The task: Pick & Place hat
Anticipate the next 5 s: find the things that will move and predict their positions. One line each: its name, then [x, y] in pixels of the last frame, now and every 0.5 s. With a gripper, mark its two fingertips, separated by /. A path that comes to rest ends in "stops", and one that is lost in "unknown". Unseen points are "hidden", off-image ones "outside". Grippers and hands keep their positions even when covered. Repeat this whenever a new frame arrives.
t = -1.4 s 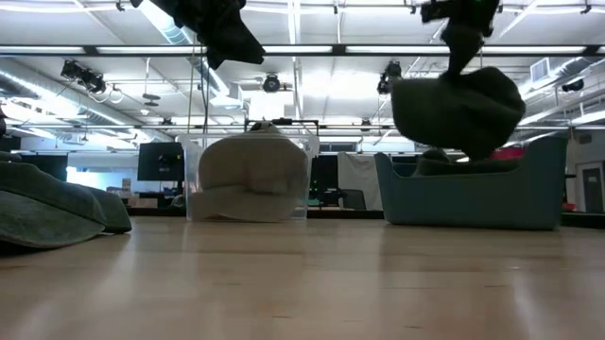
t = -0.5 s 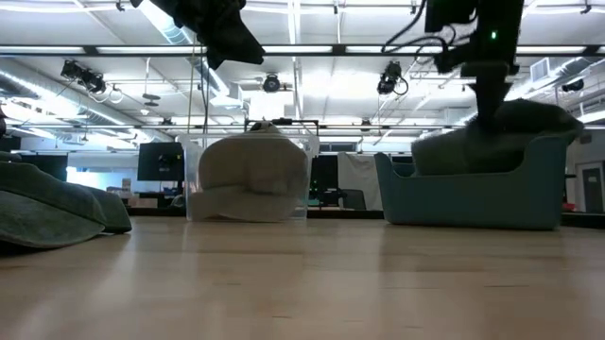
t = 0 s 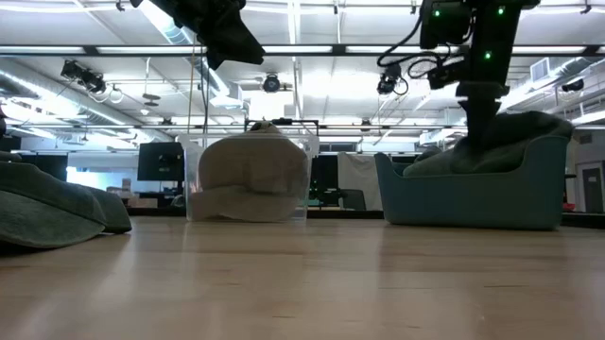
dark green cap: [491, 152] [486, 160] [480, 169] [476, 176] stops
dark green cap: [45, 206] [45, 206] [45, 206] [45, 206] [45, 206] [45, 206] [49, 210] [111, 177] [232, 115] [257, 127] [274, 123]
robot's left gripper: [262, 62]/[263, 55] [260, 65]/[261, 57] [259, 65]/[260, 58] [261, 56]/[261, 46] [166, 81]/[160, 69] [71, 131]/[54, 113] [25, 192]/[17, 200] [88, 189]/[86, 188] [200, 98]/[198, 98] [227, 118]/[225, 118] [243, 117]/[242, 117]
robot's right gripper: [471, 146]/[472, 145] [476, 105]/[478, 105] [496, 178]/[496, 178] [487, 137]/[488, 137] [428, 91]/[429, 92] [397, 103]/[398, 110] [390, 115]/[390, 121] [371, 100]/[368, 107] [326, 82]/[323, 89] [292, 116]/[290, 120] [289, 110]/[286, 117]

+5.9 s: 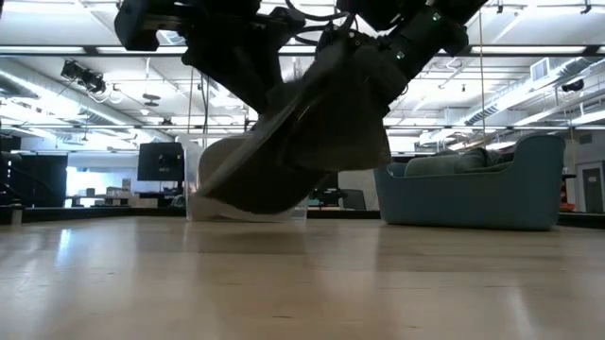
dark green cap: [304, 134] [361, 142] [418, 150] [475, 159] [474, 158] [473, 157] [477, 160] [481, 164] stops
robot's left gripper: [280, 107]/[265, 110] [286, 103]/[264, 109] [292, 114]/[277, 120] [293, 121]/[282, 127] [293, 120]/[281, 126] [292, 121]/[282, 126] [292, 121]/[282, 126] [276, 70]/[273, 68] [224, 23]/[224, 11] [176, 63]/[173, 50] [160, 72]/[149, 59]
robot's right gripper: [312, 147]/[312, 147] [388, 97]/[388, 97] [445, 93]/[445, 92] [465, 147]/[464, 145] [447, 102]/[449, 98] [431, 145]/[431, 145] [446, 191]/[446, 191] [418, 107]/[419, 107] [438, 23]/[438, 23] [454, 36]/[454, 36] [471, 44]/[471, 44]

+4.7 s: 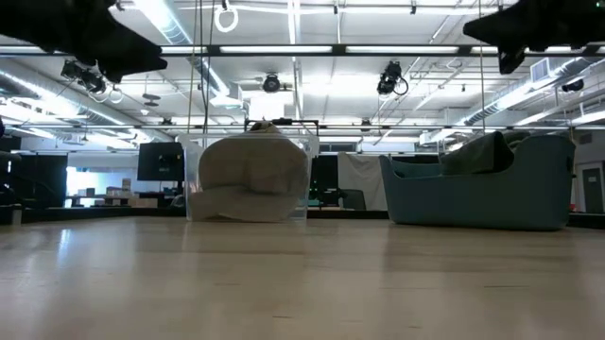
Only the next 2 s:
robot's left gripper: [168, 65]/[162, 53] [156, 68]/[146, 56] [155, 78]/[140, 67] stops
robot's right gripper: [462, 30]/[462, 30] [475, 49]/[475, 49] [477, 72]/[477, 72] [476, 77]/[476, 77] [477, 77]/[476, 78]

